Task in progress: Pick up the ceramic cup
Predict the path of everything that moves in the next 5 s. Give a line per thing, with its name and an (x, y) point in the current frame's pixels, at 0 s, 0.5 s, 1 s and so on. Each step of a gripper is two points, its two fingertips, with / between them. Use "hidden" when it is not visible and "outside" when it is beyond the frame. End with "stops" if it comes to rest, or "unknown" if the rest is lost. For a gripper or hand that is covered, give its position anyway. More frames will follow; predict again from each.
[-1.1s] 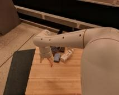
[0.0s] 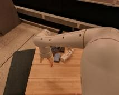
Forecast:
robot's right gripper: (41, 63)/(53, 62) (41, 63)/(53, 62) (41, 63)/(53, 62) (45, 55)/(55, 55) (50, 48)/(60, 48) (50, 49)/(60, 49) (55, 48)/(64, 48) (58, 42)/(68, 42) (62, 40)/(71, 41) (62, 43)/(70, 44) (63, 45)/(68, 46)

